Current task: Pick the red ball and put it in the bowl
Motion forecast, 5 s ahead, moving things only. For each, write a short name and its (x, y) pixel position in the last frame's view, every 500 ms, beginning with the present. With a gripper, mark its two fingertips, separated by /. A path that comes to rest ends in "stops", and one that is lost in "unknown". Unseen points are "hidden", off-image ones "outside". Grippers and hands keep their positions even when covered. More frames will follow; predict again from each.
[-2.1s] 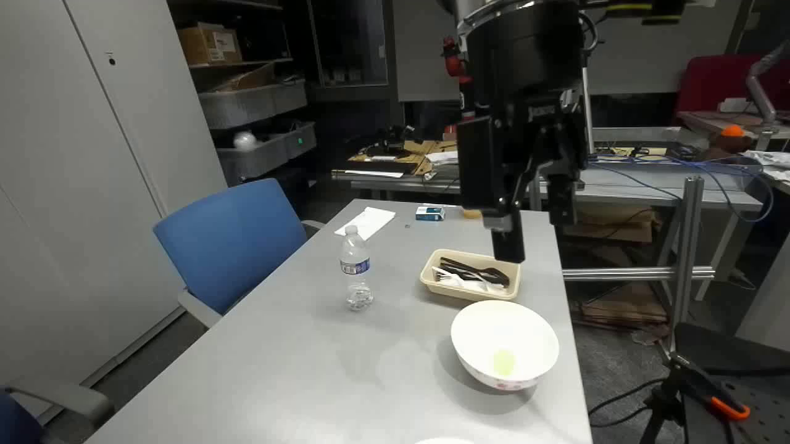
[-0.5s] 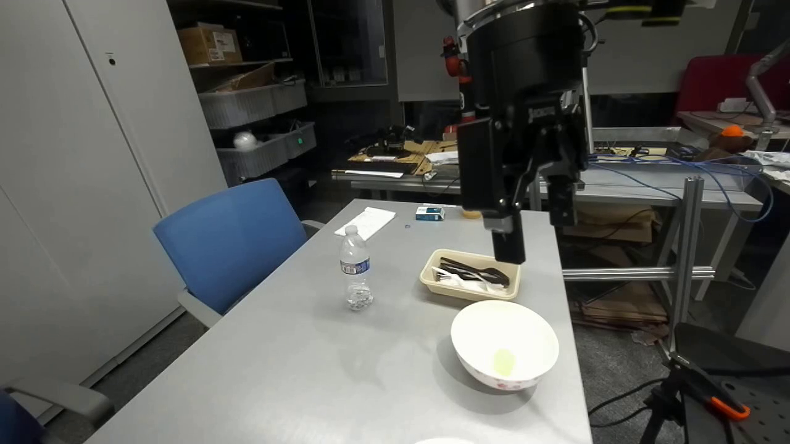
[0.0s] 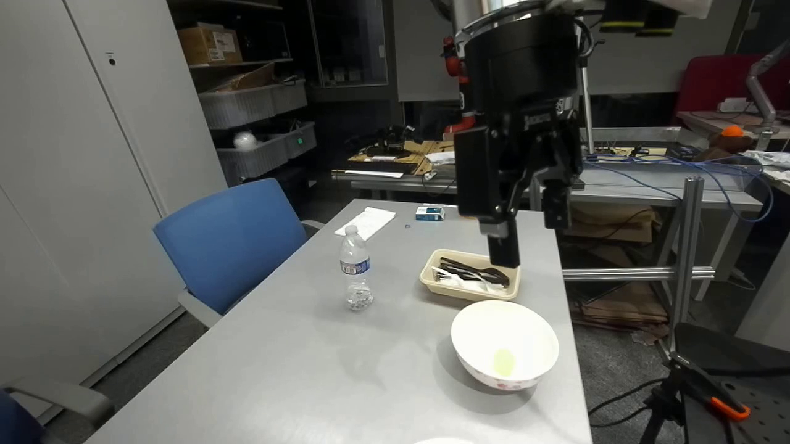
gripper: (555, 226)/(506, 260) (502, 254)/(452, 288) (469, 299)/(421, 340) (465, 325)/(419, 369) (468, 323)/(428, 370) (477, 341)/(447, 397) (472, 372)/(451, 438) (465, 399)/outside (466, 401)/outside (473, 411)/outside (467, 422)/outside

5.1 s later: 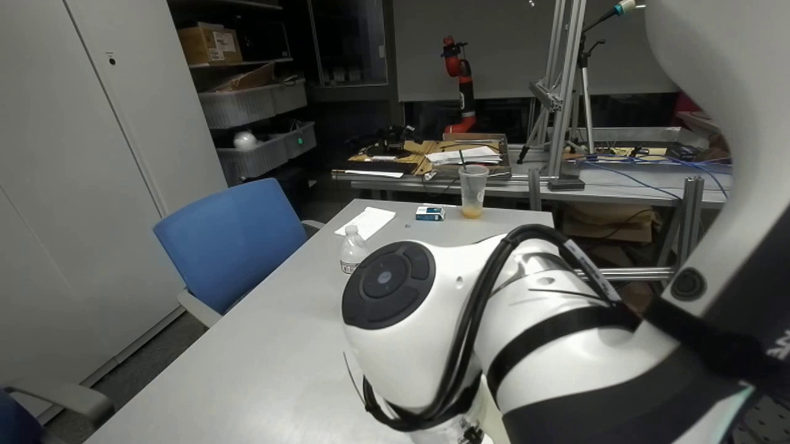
red ball: hidden hidden hidden hidden hidden hidden (460, 406) (473, 356) (479, 341) (482, 337) (490, 329)
gripper: (465, 421)/outside (454, 418)/outside (453, 422)/outside outside outside (453, 439)/outside (464, 394)/(459, 426) (479, 337)/(472, 362) (486, 326)/(478, 349) (487, 326)/(479, 349) (496, 320)/(486, 340)

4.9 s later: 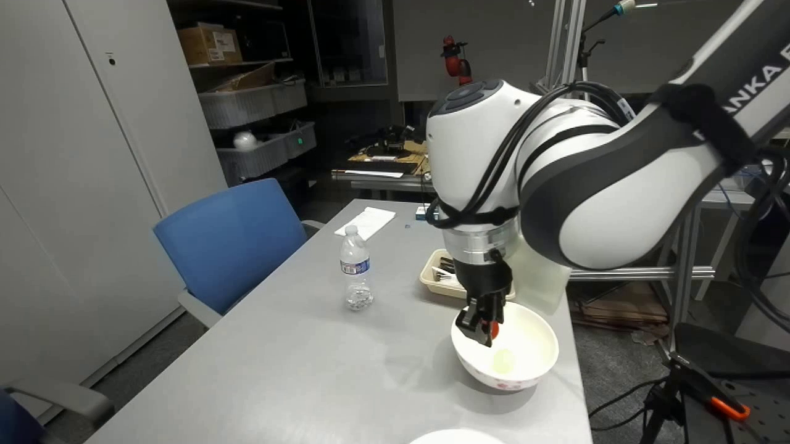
red ball: (489, 329) (494, 331) (498, 336) (501, 339) (501, 339) (499, 339) (504, 343) (504, 344) (495, 344) stops
gripper: (495, 321)/(485, 341) (502, 324)/(491, 342) (507, 331)/(495, 347) (511, 334)/(499, 350) (514, 339)/(500, 355) (521, 330)/(492, 361) (515, 329)/(485, 359) (497, 326)/(467, 354) (497, 328)/(469, 358) stops

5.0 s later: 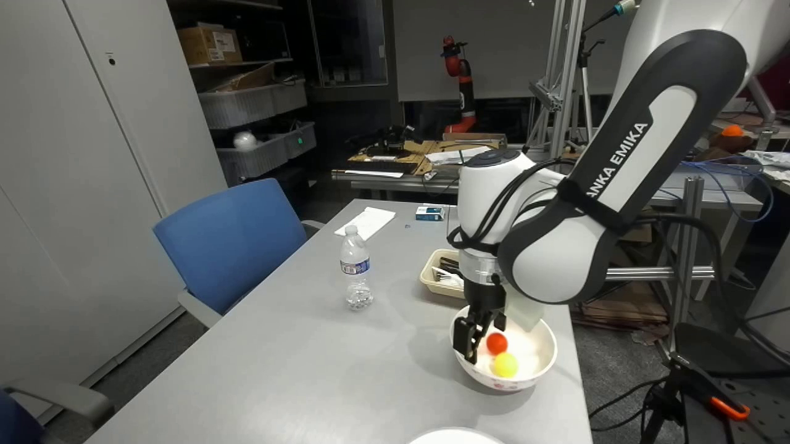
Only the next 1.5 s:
gripper: (498, 329)/(472, 360) (499, 320)/(473, 350) (500, 314)/(474, 343) (486, 300)/(460, 328)

